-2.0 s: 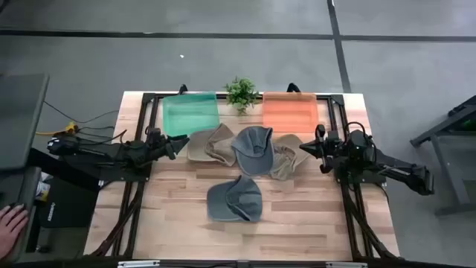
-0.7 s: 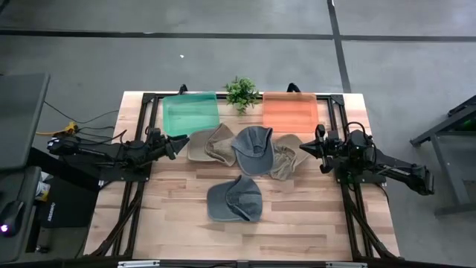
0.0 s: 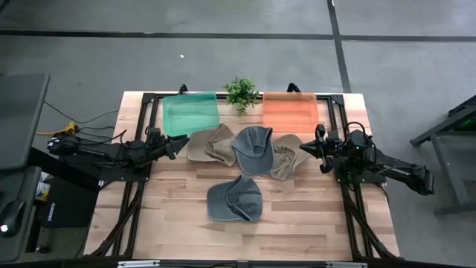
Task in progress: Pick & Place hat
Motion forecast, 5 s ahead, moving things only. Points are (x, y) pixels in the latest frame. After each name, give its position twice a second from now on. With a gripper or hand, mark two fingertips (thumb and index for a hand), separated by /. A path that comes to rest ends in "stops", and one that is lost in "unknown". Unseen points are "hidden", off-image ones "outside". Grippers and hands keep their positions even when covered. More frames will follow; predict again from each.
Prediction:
robot's left gripper: (187, 137)/(190, 139) (187, 137)/(190, 139) (187, 137)/(190, 139) (188, 137)/(190, 139) (189, 140)/(191, 144) (188, 134)/(190, 139) (188, 132)/(192, 138) (195, 131)/(202, 145) (205, 148)/(206, 164) (212, 157)/(210, 173) (216, 153)/(213, 168)

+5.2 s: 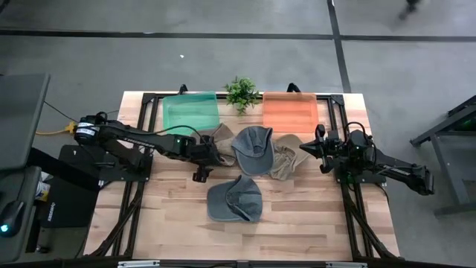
robot's left gripper: (216, 154)/(213, 169) (220, 152)/(217, 167) (218, 156)/(215, 170) (217, 155)/(215, 169) (216, 158)/(216, 164) (216, 163)/(216, 163) (216, 162)/(216, 162) (215, 161)/(215, 161) (211, 161)/(211, 161) (211, 155)/(211, 155) (210, 150)/(210, 150)

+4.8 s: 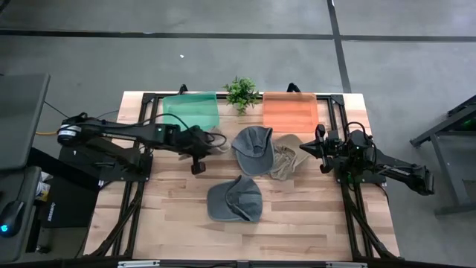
beige cap: (206, 141) (205, 133) (199, 119) (193, 106) (183, 88) (183, 86) (185, 88) (186, 93) (188, 98) (189, 102) (191, 105)
robot's left gripper: (211, 152)/(211, 152) (211, 142)/(211, 142) (208, 120)/(208, 120) (200, 110)/(200, 110) (190, 100)/(190, 100) (187, 98)/(187, 98) (188, 93)/(188, 93) (193, 93)/(193, 93) (195, 104)/(195, 104) (196, 111)/(196, 111) (198, 114)/(198, 114)

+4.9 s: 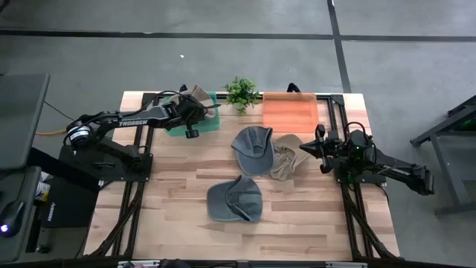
hand on the left: outside outside (165, 264)/(154, 263) (164, 263)/(144, 260) (165, 266)/(142, 261) outside outside outside outside outside outside
robot's left gripper: (198, 114)/(198, 114) (198, 115)/(198, 115) (198, 113)/(199, 118) (197, 110)/(200, 119) (196, 113)/(199, 122) (196, 116)/(198, 124) (199, 117)/(202, 125) (203, 138)/(205, 144) (205, 156)/(205, 164) (212, 165)/(211, 174) (216, 172)/(215, 184)

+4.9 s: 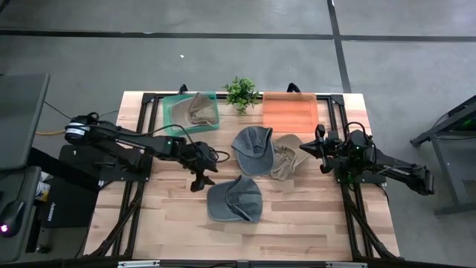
robot's left gripper: (216, 174)/(215, 184) (217, 177)/(216, 190) (217, 183)/(216, 196) (217, 188)/(216, 197) (218, 192)/(218, 193) (219, 191)/(219, 191) (224, 186)/(224, 186) (222, 183)/(222, 183) (220, 185)/(220, 185) (223, 184)/(224, 194) (225, 190)/(226, 197)

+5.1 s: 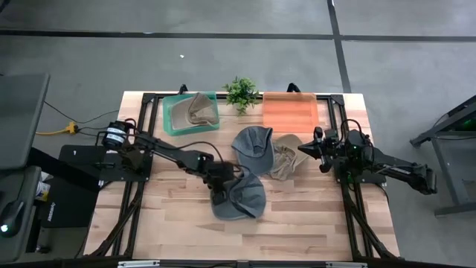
blue cap: (239, 197) (240, 195) (242, 193) (244, 190) (247, 183) (250, 178) (253, 176) (255, 173) (257, 172) (256, 170) (255, 168)
robot's left gripper: (225, 192)/(226, 195) (226, 189)/(226, 189) (232, 186)/(232, 186) (233, 184)/(233, 184) (234, 175)/(234, 175) (239, 170)/(239, 170) (242, 167)/(242, 167) (248, 162)/(248, 162) (248, 161)/(248, 161) (248, 158)/(249, 162) (239, 142)/(245, 158)
robot's right gripper: (298, 149)/(298, 149) (298, 148)/(298, 148) (302, 143)/(302, 143) (284, 148)/(284, 148) (274, 156)/(273, 154) (269, 160)/(268, 148) (264, 164)/(262, 152) (258, 172)/(254, 161) (256, 168)/(255, 166) (255, 167)/(255, 166) (254, 164)/(254, 164)

